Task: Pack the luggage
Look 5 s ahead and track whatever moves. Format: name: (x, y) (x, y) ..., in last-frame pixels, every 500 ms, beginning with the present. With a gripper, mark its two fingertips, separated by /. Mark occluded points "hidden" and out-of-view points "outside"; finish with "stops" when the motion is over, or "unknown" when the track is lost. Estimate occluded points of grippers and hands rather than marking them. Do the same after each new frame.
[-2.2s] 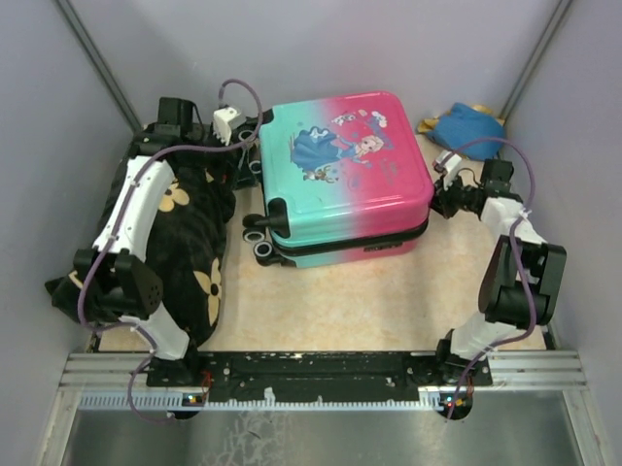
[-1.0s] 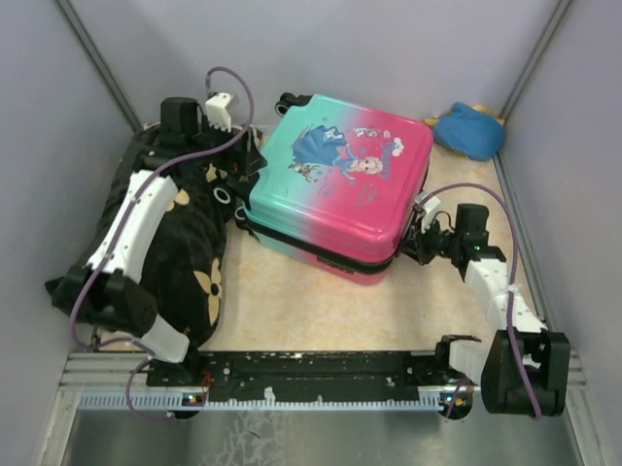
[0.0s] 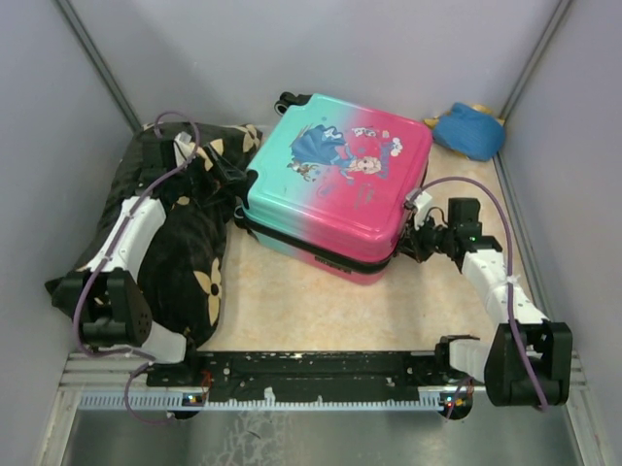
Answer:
robot's left gripper: (228, 194)/(245, 176) (236, 187)/(244, 172) (235, 185)/(244, 172) (236, 181)/(246, 170) (235, 179)/(247, 169) (235, 178)/(247, 170) (234, 175)/(247, 169) (243, 155)/(256, 154) (221, 116)/(245, 130) (311, 170)/(322, 202) (349, 212)/(356, 249)
robot's right gripper: (396, 247)/(397, 247) (397, 246)/(397, 246) (403, 243)/(403, 242) (413, 218)/(413, 218) (407, 216)/(409, 214) (403, 218)/(404, 216) (416, 196)/(417, 196) (412, 223)/(412, 223) (388, 245)/(388, 245) (372, 247)/(372, 246) (372, 247)/(372, 246)

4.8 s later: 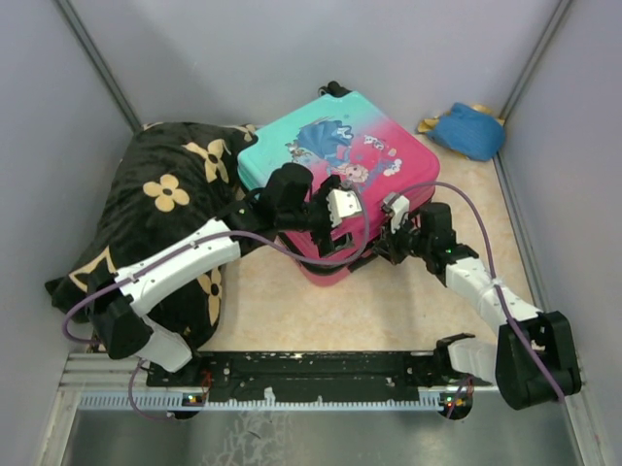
pink and teal suitcase: (336, 183) (336, 183) (335, 180) (333, 177) (329, 174) (325, 176) (307, 180) (303, 179) (321, 177) (333, 178) (335, 179)
robot's left gripper: (344, 205)/(352, 241) (346, 211)/(353, 237) (346, 218)/(349, 236) (344, 215)/(346, 231) (332, 200)/(335, 218) (237, 166)/(262, 182) (222, 164)/(243, 167) (227, 152)/(242, 157) (244, 148)/(259, 158) (307, 163)/(316, 183) (243, 133)/(262, 146)
robot's right gripper: (372, 247)/(372, 247) (384, 244)/(384, 244) (427, 219)/(428, 219) (436, 194)/(436, 194) (421, 183)/(422, 183) (413, 185)/(413, 185) (382, 224)/(382, 224) (384, 226)/(384, 226) (396, 217)/(397, 217) (418, 233)/(428, 220) (448, 190)/(479, 176)

